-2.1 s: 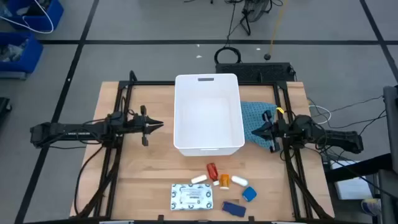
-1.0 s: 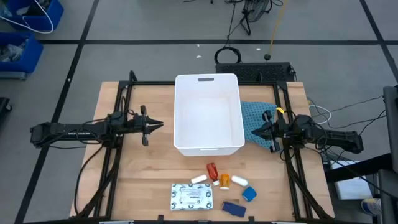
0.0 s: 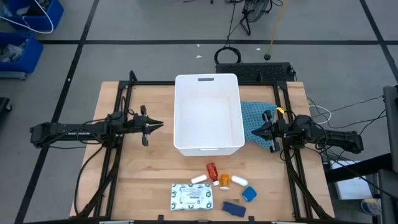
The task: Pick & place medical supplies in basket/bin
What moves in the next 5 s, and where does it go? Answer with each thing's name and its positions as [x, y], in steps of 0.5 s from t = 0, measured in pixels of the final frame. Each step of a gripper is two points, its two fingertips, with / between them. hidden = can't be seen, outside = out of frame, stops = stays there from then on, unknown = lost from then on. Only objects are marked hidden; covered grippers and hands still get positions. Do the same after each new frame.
robot's right gripper: [250, 134]/[250, 134] [250, 134]/[250, 134] [250, 134]/[250, 134] [250, 134]/[250, 134] [251, 135]/[251, 134] [257, 133]/[257, 133] [248, 146]/[248, 146] [246, 167]/[246, 166] [248, 188]/[244, 178] [251, 200]/[243, 186] [251, 202]/[243, 189]

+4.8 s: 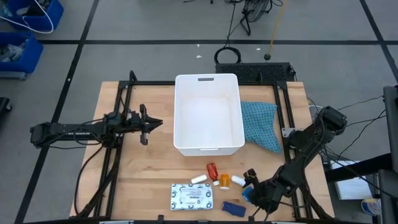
blue bandage roll: [249, 194] [249, 194] [249, 195] [245, 189] [251, 146] [239, 107] [212, 85] [206, 106] hidden hidden hidden
robot's right gripper: [251, 202]/[243, 188] [252, 202]/[244, 190] [251, 199]/[247, 192] [241, 195]/[238, 187] [247, 148]/[248, 140] [234, 108]/[236, 100] [211, 89]/[211, 82] [206, 108]/[202, 103] [207, 117]/[203, 113] [212, 117]/[208, 111] [211, 112]/[205, 102]

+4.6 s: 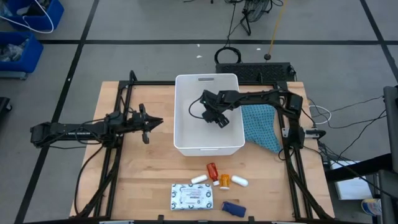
robot's left gripper: [163, 119]/[163, 121] [163, 119]/[163, 121] [163, 119]/[163, 121] [163, 119]/[163, 121] [163, 119]/[163, 121] [167, 127]/[167, 129] [193, 151]/[192, 152] [207, 177]/[201, 186] [197, 183]/[188, 197] [184, 187]/[182, 204] [179, 196]/[176, 211]
robot's right gripper: [212, 118]/[207, 110] [211, 107]/[207, 97] [223, 104]/[223, 103] [238, 119]/[238, 119] [240, 120]/[240, 120] [241, 122]/[241, 122] stops

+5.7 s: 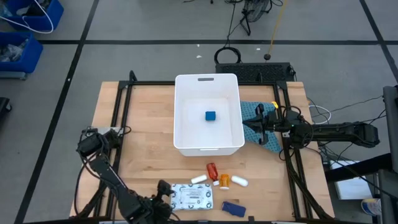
patterned wipes pack: [192, 197] [192, 196] [187, 196] [173, 196] [160, 188] [151, 146] [142, 104] [164, 98] [187, 100] [205, 113] [204, 123]
robot's left gripper: [174, 192]/[169, 204] [178, 193]/[171, 204] [180, 194]/[176, 202] [173, 194]/[173, 194] [160, 175]/[160, 175] [140, 132]/[140, 132] [126, 95]/[126, 95] [139, 82]/[139, 82] [188, 78]/[188, 78] [208, 102]/[208, 102] [212, 111]/[212, 111]

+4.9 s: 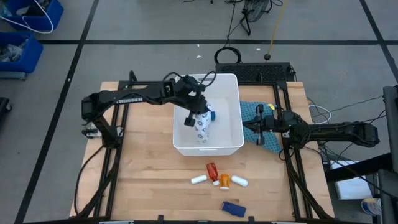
patterned wipes pack: [203, 123] [209, 125] [215, 128] [215, 130] [212, 132] [211, 132] [211, 132] [210, 132] stops
robot's left gripper: [210, 111]/[210, 111] [216, 112]/[216, 112] [212, 121]/[212, 121] [206, 124]/[205, 126] [210, 110]/[207, 120] [184, 106]/[184, 107] [174, 115]/[174, 115] [167, 117]/[167, 117] stops

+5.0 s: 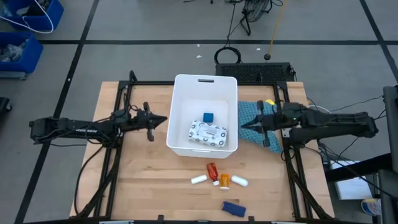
small white bottle: [239, 181] [239, 181] [239, 181] [239, 181] [239, 181] [239, 181] [239, 181] [240, 181] [240, 179] [249, 175] [261, 174]
robot's left gripper: [167, 118]/[168, 118] [173, 125]/[173, 126] [174, 124]/[174, 124] [172, 120]/[172, 121] stops
robot's right gripper: [242, 126]/[242, 126] [249, 123]/[249, 123] [254, 123]/[254, 123] [250, 152]/[250, 152] [246, 178]/[246, 178] [242, 183]/[243, 175] [240, 186]/[243, 175] [242, 184]/[244, 176] [244, 181]/[244, 180] [248, 175]/[247, 173] [263, 165]/[262, 164]

